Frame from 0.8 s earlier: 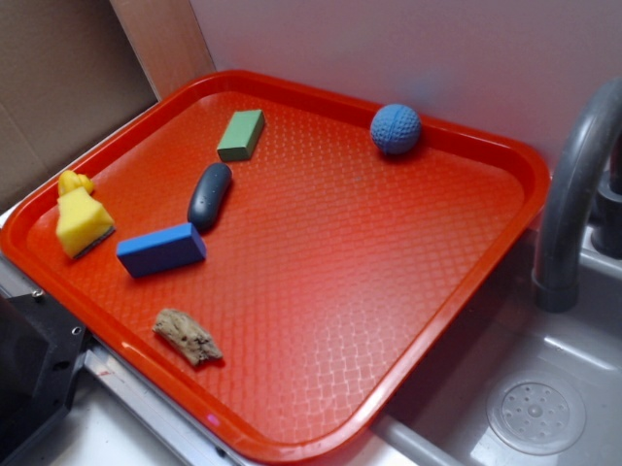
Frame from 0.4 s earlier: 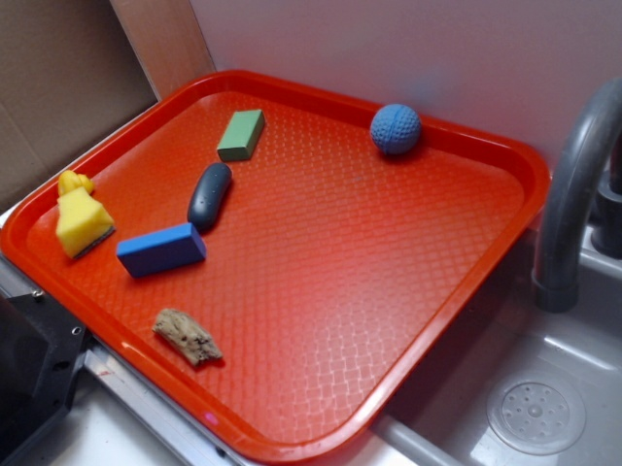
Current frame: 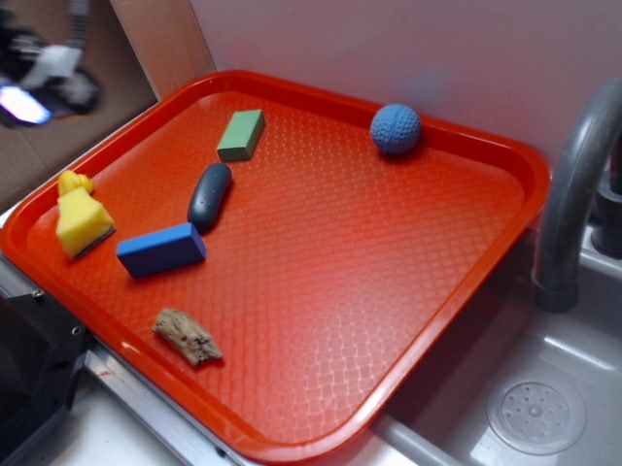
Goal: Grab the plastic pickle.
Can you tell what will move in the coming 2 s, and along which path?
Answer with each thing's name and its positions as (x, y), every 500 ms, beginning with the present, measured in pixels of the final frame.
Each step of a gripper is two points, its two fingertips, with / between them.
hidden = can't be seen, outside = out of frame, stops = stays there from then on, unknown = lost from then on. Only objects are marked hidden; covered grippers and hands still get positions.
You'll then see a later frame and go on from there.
robot's right gripper: (49, 105)/(84, 100) (176, 192)/(228, 190) (195, 219)/(244, 221) (200, 219)/(236, 219) (197, 220)/(233, 222)

